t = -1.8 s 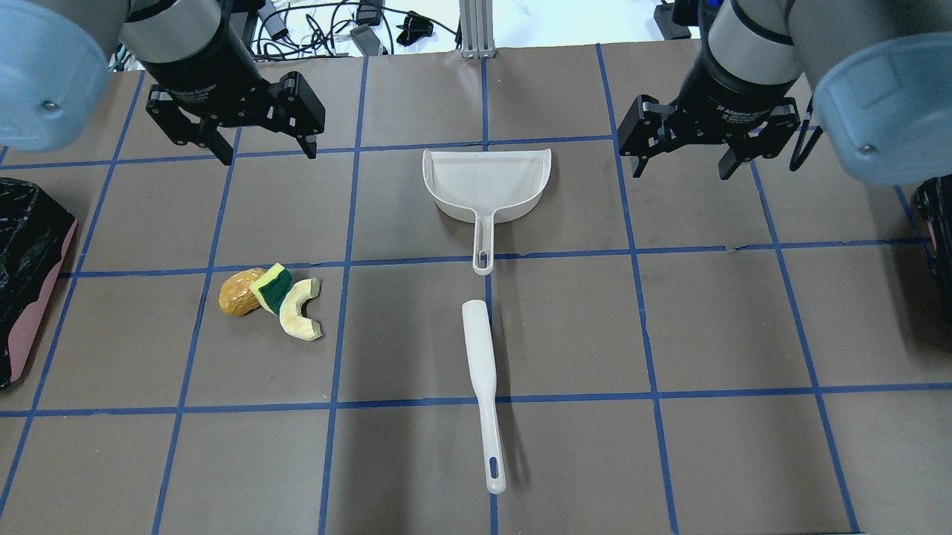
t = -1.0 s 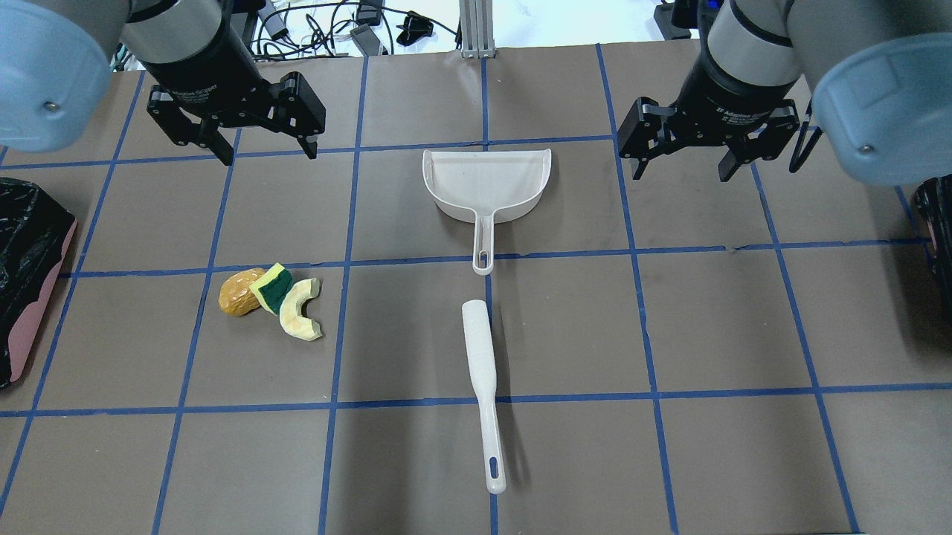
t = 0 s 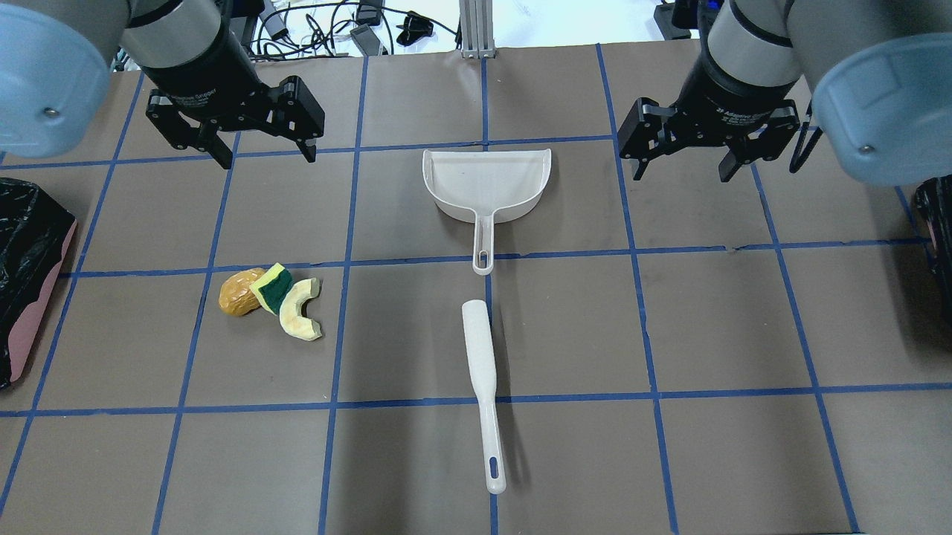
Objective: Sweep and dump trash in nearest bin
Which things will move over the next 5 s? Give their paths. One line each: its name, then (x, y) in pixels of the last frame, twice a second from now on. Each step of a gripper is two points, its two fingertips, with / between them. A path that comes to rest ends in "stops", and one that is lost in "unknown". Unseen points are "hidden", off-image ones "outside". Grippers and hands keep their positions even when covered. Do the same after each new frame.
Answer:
white dustpan: (486, 193) (486, 193) (486, 193) (486, 193) (486, 193) (486, 193) (486, 193) (486, 193) (486, 193) (487, 190) (505, 190)
robot's left gripper: (233, 163)/(310, 157) (229, 157)/(305, 150) (278, 137)/(345, 130) (339, 134)/(402, 127) (391, 155)/(449, 149) (425, 178)/(481, 175) (452, 210)/(506, 211) (461, 236)/(515, 239) (462, 253)/(515, 257) (466, 258)/(511, 262) (478, 259)/(499, 261)
robot's right gripper: (638, 173)/(718, 175) (635, 174)/(714, 177) (631, 186)/(709, 189) (580, 193)/(652, 192) (507, 260)/(576, 259) (476, 348)/(543, 342) (468, 397)/(531, 389) (463, 427)/(522, 419) (461, 449)/(515, 442) (483, 451)/(500, 449) (480, 446)/(498, 444)

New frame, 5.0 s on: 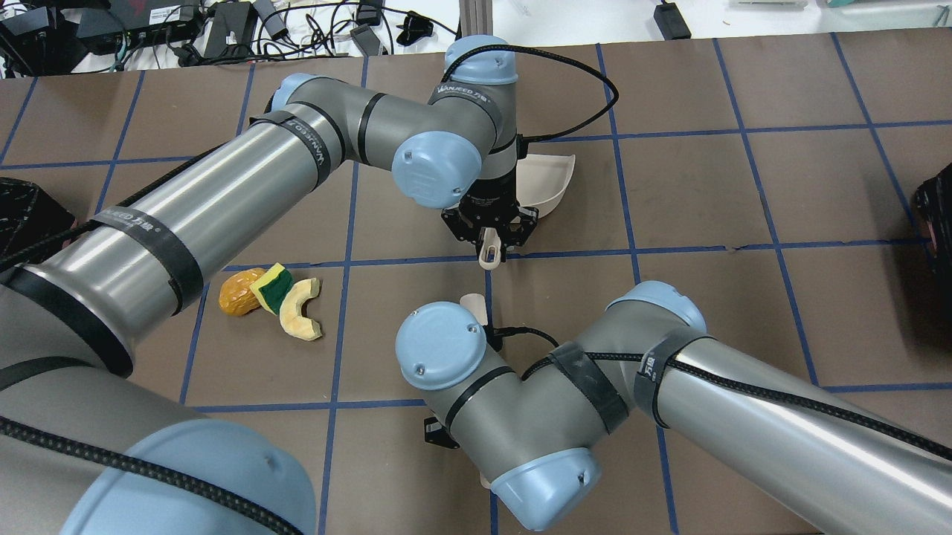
white dustpan: (507, 190) (475, 144) (421, 103) (307, 100) (206, 153) (150, 203) (141, 232) (151, 251) (159, 268) stops
white hand brush: (480, 382) (479, 367) (477, 351) (474, 335) (473, 320) (444, 298) (394, 303) (340, 323) (293, 340) stops
robot's left gripper: (478, 258)/(499, 259) (446, 206)/(467, 209) (369, 154)/(388, 158) (210, 138)/(225, 147) (81, 174)/(88, 189) (9, 199)/(6, 216) (12, 220)/(4, 238) (29, 230)/(20, 247) (42, 243)/(34, 260) (48, 252)/(40, 269) (46, 251)/(38, 269)
robot's right gripper: (481, 444)/(498, 442) (484, 430)/(502, 428) (474, 413)/(493, 411) (469, 401)/(488, 398) (470, 385)/(489, 384) (443, 360)/(463, 359) (399, 351)/(419, 350) (325, 382)/(344, 384) (285, 416)/(303, 419) (262, 411)/(278, 416) (271, 407)/(286, 411)

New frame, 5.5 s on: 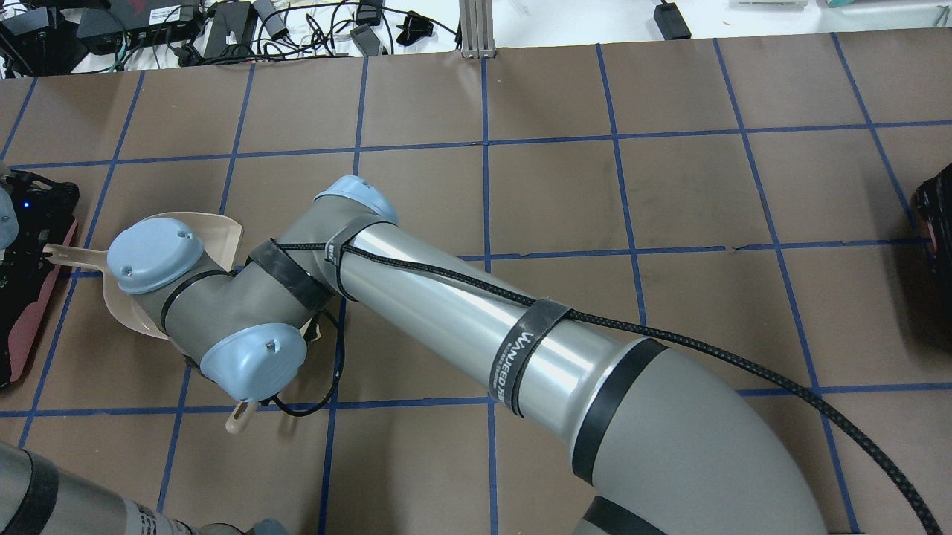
white hand brush: (289, 337) (266, 327) (243, 315) (219, 301) (183, 285) (146, 268) (207, 267) (273, 267) (264, 266) (237, 265) (187, 267)
pale yellow curved peel: (299, 309) (276, 299) (256, 291) (244, 284) (236, 277) (228, 269) hidden hidden hidden hidden hidden
robot's right gripper: (253, 394)/(269, 399) (226, 378)/(241, 383) (199, 365)/(215, 371) (179, 350)/(194, 356) (128, 335)/(145, 342) (90, 324)/(109, 331) (174, 326)/(191, 332) (231, 318)/(246, 322) (220, 315)/(235, 319) (199, 314)/(214, 320) (151, 313)/(168, 320)

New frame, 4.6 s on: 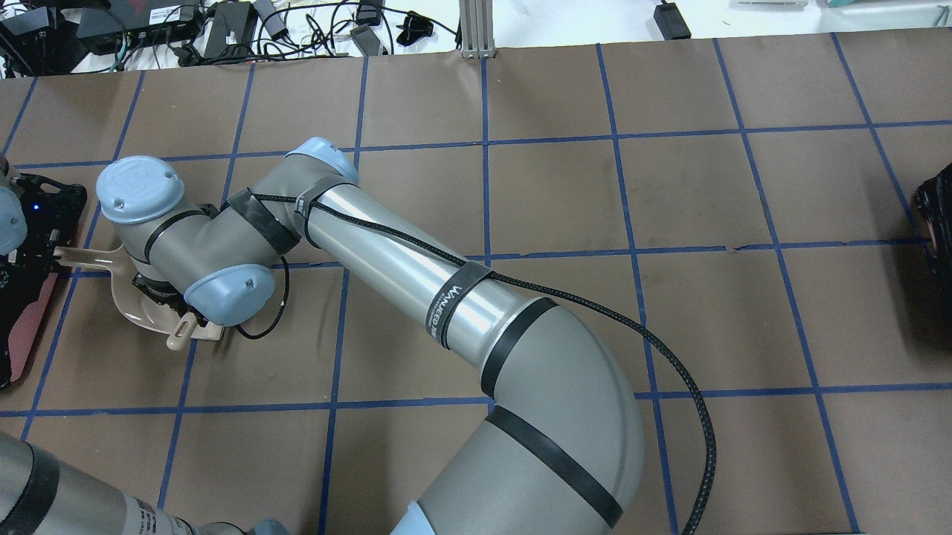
white dustpan: (167, 275) (167, 273) (167, 272) (175, 264) (167, 248) (124, 211) hidden hidden hidden hidden hidden
white hand brush: (229, 265) (176, 267) (146, 266) (163, 216) (230, 147) (374, 133) (447, 180) (478, 249) (509, 318) (495, 350) (493, 367)
orange-brown bread roll: hidden hidden (161, 298) (167, 290) (161, 274) (117, 243) hidden hidden hidden hidden hidden
green and yellow sponge: hidden hidden hidden (176, 254) (168, 241) (120, 207) hidden hidden hidden hidden hidden
pale yellow curved peel: hidden hidden hidden (213, 250) (205, 237) (160, 201) hidden hidden hidden hidden hidden
robot's left gripper: (54, 254)/(47, 271) (54, 254)/(47, 270) (55, 255)/(48, 271) (62, 252)/(55, 269) (61, 245)/(56, 262) (8, 216)/(5, 235) outside outside outside outside outside
robot's right gripper: (191, 315)/(207, 320) (136, 313)/(153, 320) (101, 313)/(119, 320) (111, 277)/(131, 285) (190, 229)/(212, 235) (355, 208)/(376, 209) (503, 296)/(524, 295) (536, 341)/(556, 340) (520, 390)/(538, 388) (497, 411)/(514, 409) (494, 429)/(512, 427)

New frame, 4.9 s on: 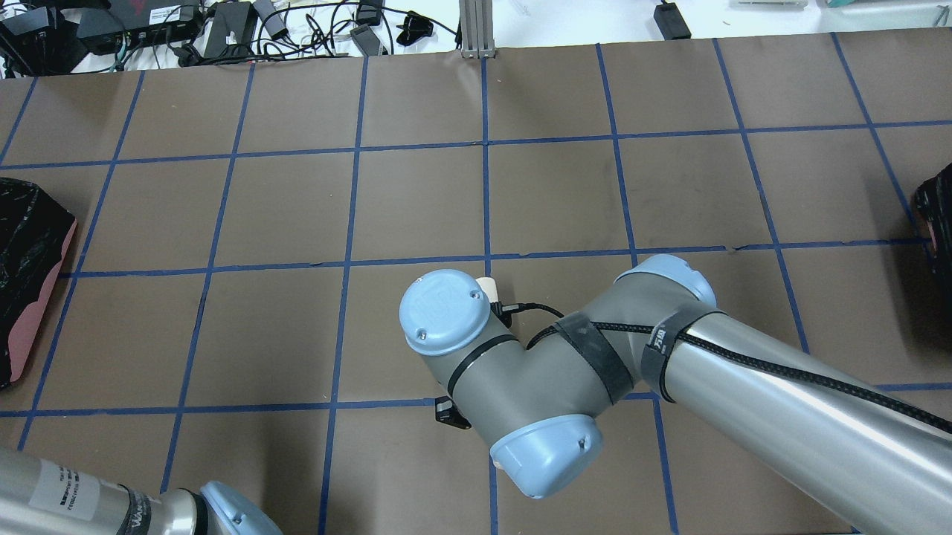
white dustpan: hidden hidden hidden hidden (33, 73) (119, 52) (227, 47) (346, 80) (425, 122) (470, 153) (488, 171)
robot's left gripper: outside outside outside outside outside outside (104, 100)/(123, 113) (273, 152)/(294, 159) (367, 191)/(389, 194) (434, 220)/(455, 222) (461, 240)/(481, 240)
robot's right gripper: (492, 426)/(510, 424) (496, 434)/(513, 432) (493, 435)/(511, 434) (474, 431)/(522, 426) (449, 397)/(513, 390) (450, 317)/(520, 311) (539, 229)/(616, 221) (632, 163)/(714, 148) (678, 151)/(758, 146) (671, 157)/(753, 154) (641, 181)/(721, 169)

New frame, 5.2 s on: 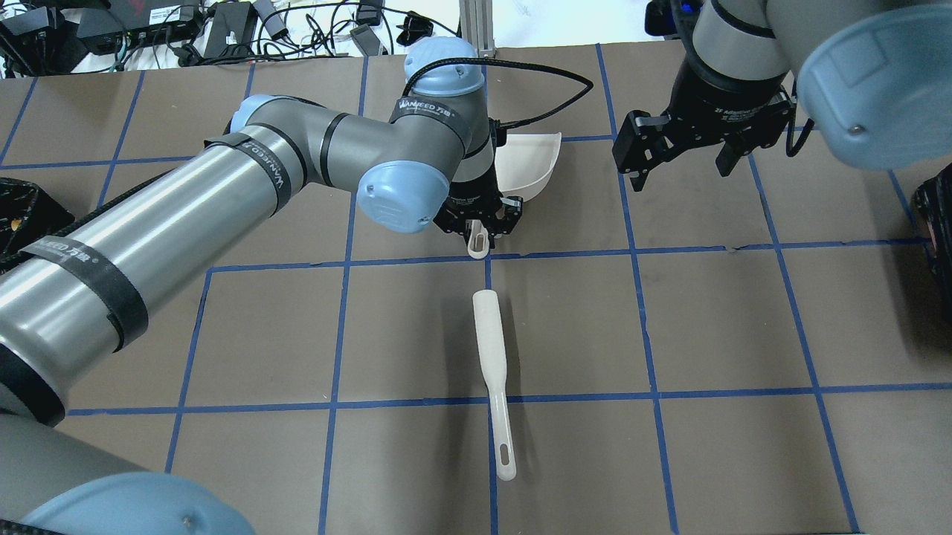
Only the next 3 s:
robot's left gripper: (468, 244)/(488, 244) (471, 251)/(491, 251) (473, 255)/(493, 255) (457, 244)/(511, 244) (410, 209)/(467, 208) (300, 160)/(362, 157) (198, 143)/(272, 139)

